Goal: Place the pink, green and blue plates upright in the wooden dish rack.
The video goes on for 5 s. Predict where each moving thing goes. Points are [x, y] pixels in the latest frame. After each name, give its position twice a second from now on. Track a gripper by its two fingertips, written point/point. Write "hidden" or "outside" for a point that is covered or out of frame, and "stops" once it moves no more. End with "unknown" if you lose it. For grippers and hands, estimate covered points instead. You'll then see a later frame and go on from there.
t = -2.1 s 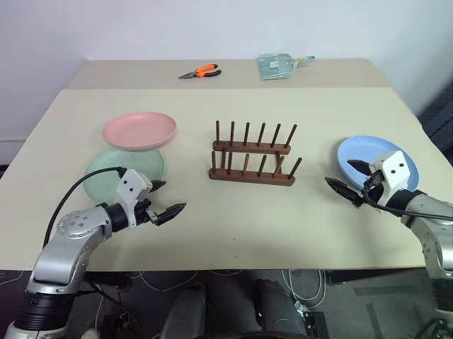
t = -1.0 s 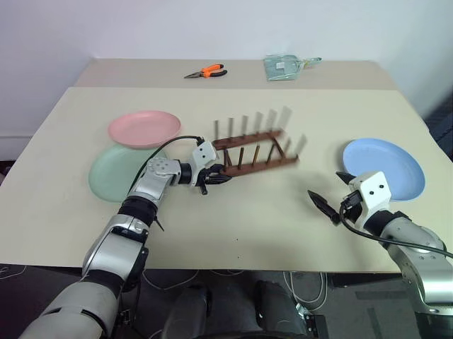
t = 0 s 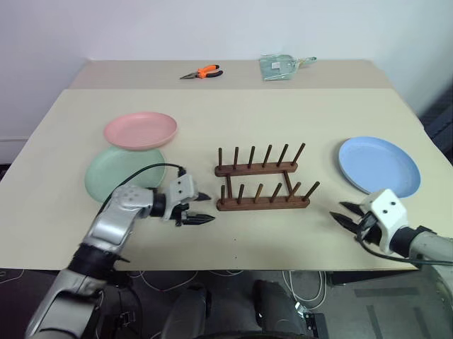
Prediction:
wooden dish rack: [264, 180] [268, 174] [269, 157] stops
pink plate: [142, 130] [142, 130] [142, 130] [142, 130] [142, 130] [150, 119] [188, 127] [190, 128] [185, 125] [193, 130] [191, 130]
left gripper: [215, 218]/[211, 198] [230, 205]/[227, 201] [229, 175]/[224, 171] [187, 109]/[160, 102] [110, 136]/[106, 133] [133, 137]/[129, 136] [199, 93]/[194, 93] [184, 114]/[180, 112] [178, 139]/[174, 137] [176, 135]/[172, 133] [166, 128]/[163, 127]
right gripper: [329, 212]/[339, 203] [299, 206]/[303, 203] [299, 188]/[305, 183] [279, 199]/[301, 179] [273, 196]/[293, 175] [286, 191]/[309, 166] [238, 157]/[255, 116] [235, 162]/[251, 123] [242, 167]/[258, 129] [244, 169]/[260, 132] [244, 172]/[260, 136]

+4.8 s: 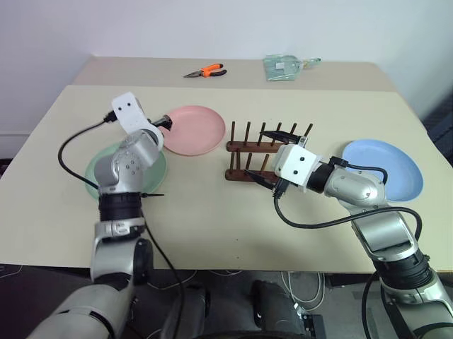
pink plate: [193, 130] [189, 131] [190, 127] [205, 57] [223, 48] [256, 51] [312, 74] [322, 106] [314, 130] [312, 134] [312, 134]
left gripper: [164, 126]/[161, 124] [170, 132]/[166, 130] [165, 132]/[161, 130] [165, 50]/[162, 51] [179, 39]/[176, 41] [163, 14]/[157, 14] [205, 111]/[187, 95] [230, 172]/[217, 144] [230, 170]/[214, 144] [115, 160]/[100, 162] [88, 176]/[80, 178]
right gripper: [244, 170]/[259, 133] [245, 175]/[261, 140] [247, 177]/[263, 141] [229, 138]/[238, 98] [230, 116]/[230, 93] [251, 98]/[250, 89] [304, 94]/[309, 93] [316, 112]/[322, 113] [336, 93]/[363, 91] [243, 149]/[263, 114] [214, 169]/[230, 129]

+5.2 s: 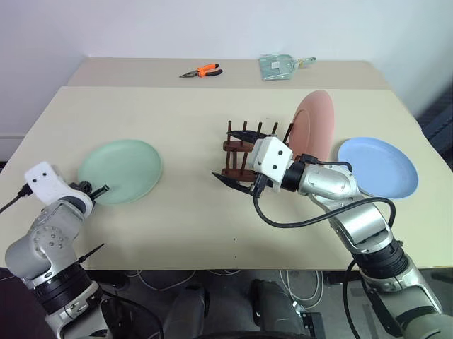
green plate: [120, 172] [188, 95] [186, 90] [260, 41] [278, 95] [274, 129] [280, 133] stops
blue plate: [379, 168] [379, 168] [379, 168] [379, 168] [379, 168] [379, 168] [381, 167] [387, 163] [384, 129] [334, 24] [247, 94]
left gripper: [89, 184]/[84, 184] [146, 81]/[141, 83] [154, 73]/[133, 78] [149, 124]/[124, 114] [218, 199]/[205, 181] [225, 198]/[211, 179] [230, 195]/[217, 176] [238, 194]/[224, 174] [234, 188]/[219, 168] [191, 165]/[175, 149] [175, 165]/[158, 150]
right gripper: [212, 172]/[227, 133] [203, 159]/[207, 119] [202, 144]/[197, 135] [249, 86]/[263, 84] [268, 107]/[285, 107] [277, 109]/[300, 101] [332, 79]/[373, 56] [346, 130]/[368, 117] [360, 137]/[368, 132] [346, 11]/[355, 11] [248, 58]/[256, 58]

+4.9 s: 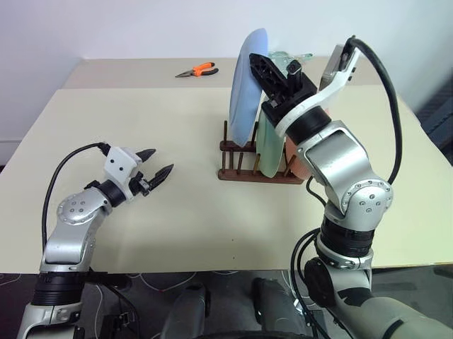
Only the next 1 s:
blue plate: [248, 88] [240, 120] [247, 131]
left gripper: [173, 165]/[156, 150] [183, 166]/[166, 151] [189, 167]/[172, 151]
right gripper: [250, 54]/[258, 54] [243, 73]/[250, 73] [316, 59]/[340, 47]

